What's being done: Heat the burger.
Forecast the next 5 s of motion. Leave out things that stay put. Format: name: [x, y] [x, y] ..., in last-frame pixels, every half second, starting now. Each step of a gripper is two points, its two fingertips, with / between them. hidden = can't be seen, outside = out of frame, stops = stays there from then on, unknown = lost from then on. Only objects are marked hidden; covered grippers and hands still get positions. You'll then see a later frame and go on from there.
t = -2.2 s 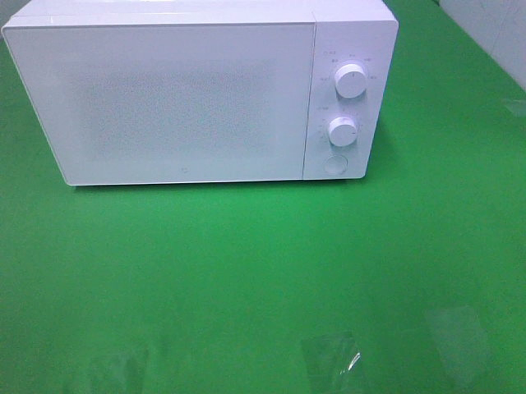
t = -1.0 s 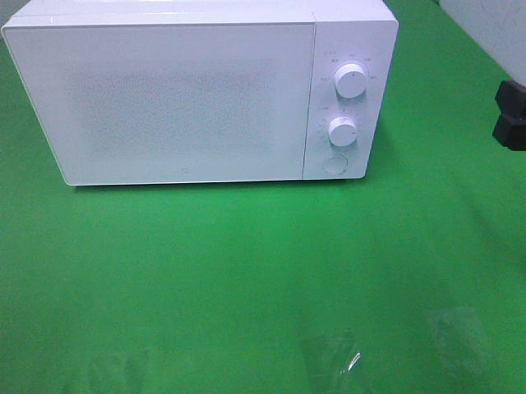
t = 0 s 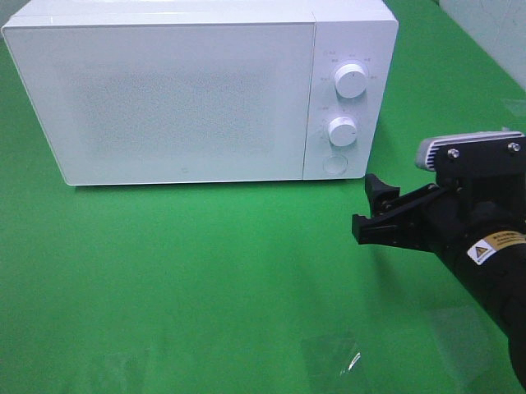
white microwave door: [170, 103] [170, 103] [170, 103] [170, 103] [170, 103] [170, 103] [170, 103] [170, 103] [170, 103] [170, 103] [157, 123]
right gripper: [367, 176]/[373, 176] [331, 164]/[337, 163] [332, 162]/[338, 163] [337, 164]/[341, 163] [342, 167]/[344, 164] [347, 169]/[348, 164] [340, 169]/[340, 164] [333, 168]/[333, 164] stops

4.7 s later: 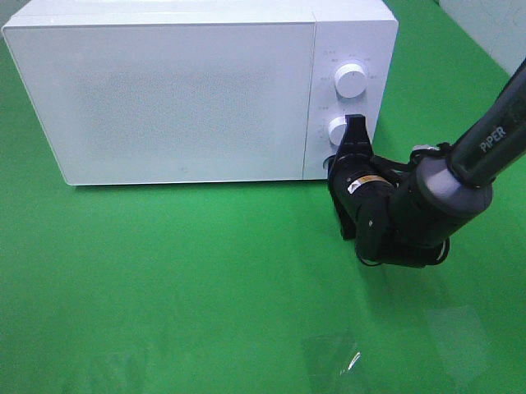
white microwave door: [170, 103] [147, 136] [125, 168] [108, 178] [103, 181] [99, 184] stops
right gripper: [333, 164]/[333, 160] [332, 164]/[332, 160] [331, 163]/[331, 159] [329, 168]/[330, 164] [326, 178]/[328, 174] [320, 188]/[322, 184] [299, 197]/[302, 193] [311, 197]/[316, 187] [312, 195]/[313, 171] [311, 195]/[308, 148] [307, 178]/[302, 124]

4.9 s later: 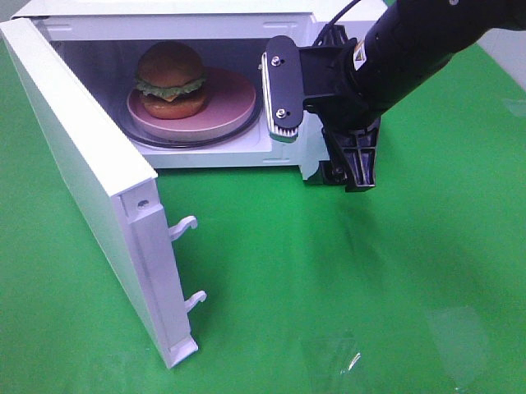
pink plate: [192, 103] [192, 103] [192, 103] [192, 103] [192, 103] [192, 103] [192, 103] [192, 103] [192, 103] [197, 108] [202, 114]
burger with lettuce: [171, 80] [171, 80] [171, 80] [171, 80] [171, 80] [171, 80] [171, 80] [171, 80] [171, 80] [173, 88] [175, 96]
right gripper: [314, 180]/[308, 125] [281, 170]/[275, 118] [247, 161]/[242, 112] [231, 160]/[227, 112] [219, 161]/[215, 113] [207, 162]/[204, 114] [206, 154]/[204, 117] [205, 147]/[203, 120] [205, 140]/[203, 122] [211, 144]/[209, 130] [218, 150]/[217, 137]

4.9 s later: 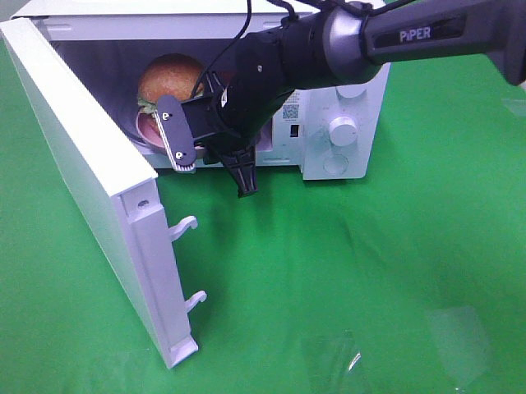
pink plate: [201, 112] [205, 121] [209, 129] [230, 138] [265, 143] [314, 147] [383, 151] [474, 158] [524, 164] hidden hidden
burger with lettuce: [175, 94] [173, 104] [171, 114] [192, 122] [226, 121] [281, 113] [355, 106] [460, 112] [524, 121] hidden hidden
right gripper: [216, 148]/[215, 135] [228, 157]/[226, 144] [239, 166]/[237, 153] [265, 179]/[262, 165] [296, 195]/[294, 179] [338, 219]/[335, 200] [397, 233]/[395, 212] outside outside outside [505, 233]/[504, 205]

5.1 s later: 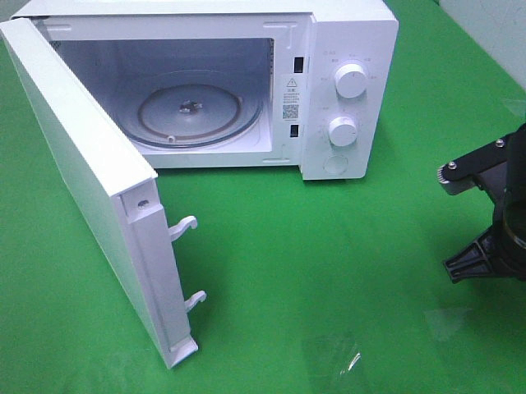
right gripper: [505, 230]/[505, 201] [520, 233]/[520, 210] [511, 235]/[510, 212] [485, 237]/[483, 209] [472, 236]/[489, 198] outside outside outside outside outside outside

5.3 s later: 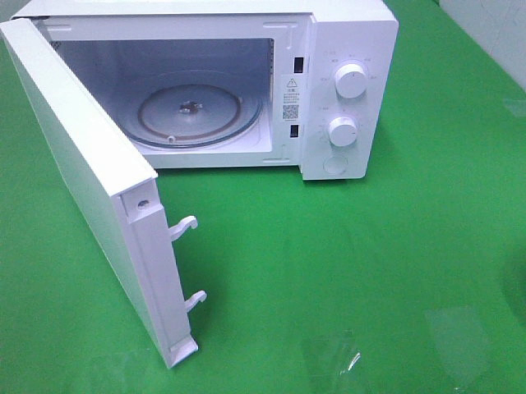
white microwave door: [99, 184] [99, 184] [99, 184] [99, 184] [99, 184] [99, 184] [112, 176] [151, 141] [166, 116] [169, 108] [170, 103]
left gripper: outside outside outside outside outside [15, 167]/[20, 182] [69, 139]/[73, 151] [136, 116]/[139, 128] [188, 96]/[191, 107] [229, 90]/[232, 100] [269, 89]/[272, 98]

